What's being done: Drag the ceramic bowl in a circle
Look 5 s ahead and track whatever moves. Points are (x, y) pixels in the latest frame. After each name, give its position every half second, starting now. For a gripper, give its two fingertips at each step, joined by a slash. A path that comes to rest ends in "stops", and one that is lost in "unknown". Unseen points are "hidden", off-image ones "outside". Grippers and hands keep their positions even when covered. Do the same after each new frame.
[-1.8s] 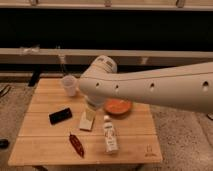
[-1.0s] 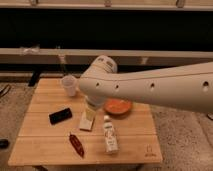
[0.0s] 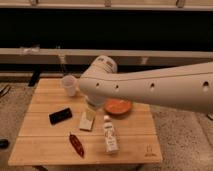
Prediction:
orange ceramic bowl: (117, 102) (117, 102) (117, 102) (117, 102) (117, 102) (117, 102) (117, 102) (117, 102) (117, 102) (117, 100) (117, 96)
robot's right gripper: (89, 119)/(102, 96) (89, 119)/(102, 96) (92, 116)/(104, 93) (105, 108)/(116, 88) (102, 110)/(113, 93) (101, 111)/(112, 95) (102, 113)/(113, 97) (102, 116)/(112, 100) (102, 117)/(111, 103) (104, 113)/(108, 108) (106, 108)/(106, 107)

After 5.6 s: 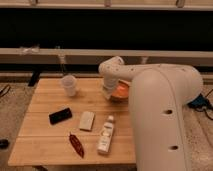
orange ceramic bowl: (117, 91) (114, 95) (110, 99) (123, 104) (140, 109) (150, 113) stops
robot's right gripper: (107, 97)/(107, 97) (98, 102)/(99, 101) (100, 107)/(100, 106) (117, 109)/(117, 108) (135, 113)/(136, 112) (138, 114)/(139, 113) stops

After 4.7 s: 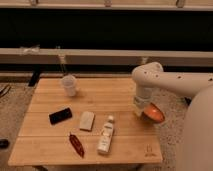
orange ceramic bowl: (150, 113) (150, 113) (150, 113) (147, 111) (148, 111) (147, 110) (144, 103) (134, 94) (123, 91) (117, 96) hidden
robot's right gripper: (138, 114)/(139, 113) (138, 114)/(139, 113) (138, 114)/(139, 113) (136, 112)/(137, 112) (136, 112)/(137, 112) (137, 112)/(138, 111) (134, 107)/(135, 106) (125, 101)/(126, 100) (113, 97)/(114, 96) (108, 103)/(108, 102) (112, 113)/(112, 112)

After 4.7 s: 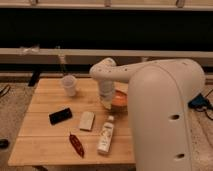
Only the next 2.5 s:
orange ceramic bowl: (115, 99) hidden hidden hidden (117, 92) (116, 99)
robot's right gripper: (108, 108)/(109, 107) (117, 113)/(117, 112) (127, 105)/(127, 104) (121, 99)/(122, 98) (109, 99)/(109, 98) (108, 107)/(108, 106)

